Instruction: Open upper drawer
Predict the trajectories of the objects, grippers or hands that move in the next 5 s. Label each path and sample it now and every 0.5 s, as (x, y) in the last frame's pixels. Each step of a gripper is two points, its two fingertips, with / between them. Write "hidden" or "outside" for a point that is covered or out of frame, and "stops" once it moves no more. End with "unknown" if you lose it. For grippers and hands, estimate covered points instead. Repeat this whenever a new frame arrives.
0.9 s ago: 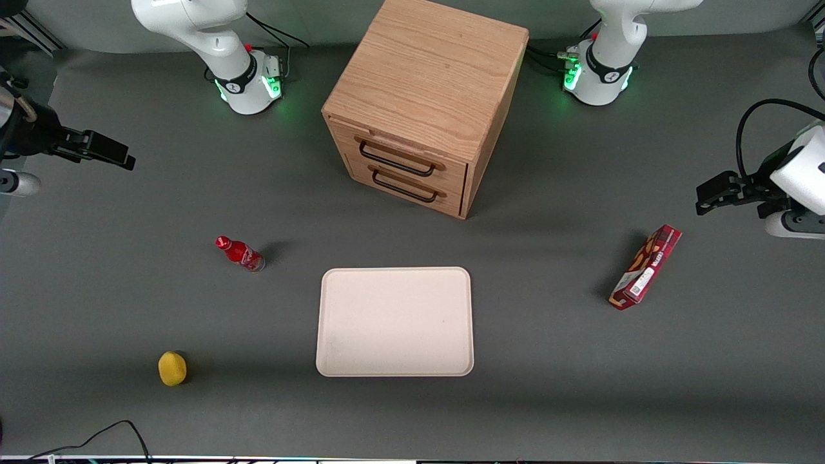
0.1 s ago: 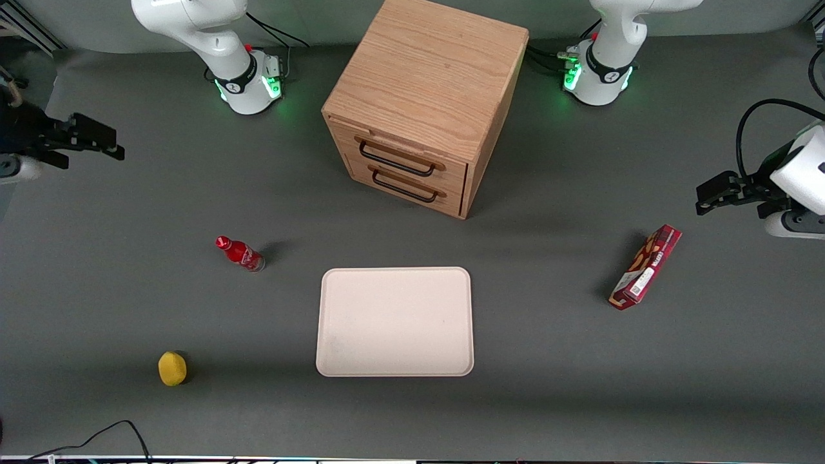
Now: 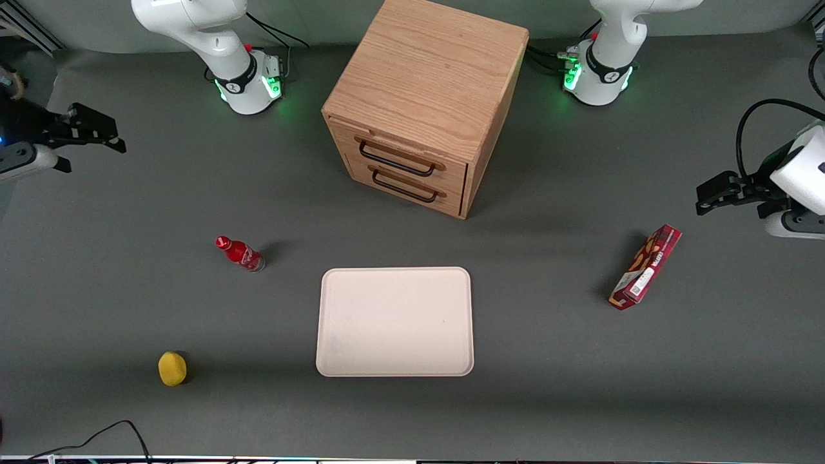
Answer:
wooden upper drawer with black handle: (418, 112) (418, 112) (418, 112) (418, 112) (418, 112) (418, 112) (412, 127) (396, 159) (382, 184) (376, 197) (376, 197)
gripper: (74, 167)/(124, 149) (163, 172)/(192, 128) (289, 189)/(301, 143) (343, 201)/(355, 160) (367, 195)/(382, 157) (381, 196)/(398, 160) (376, 214)/(394, 179) (347, 251)/(368, 217) (322, 276)/(343, 243) (295, 290)/(318, 252) (207, 221)/(256, 197)

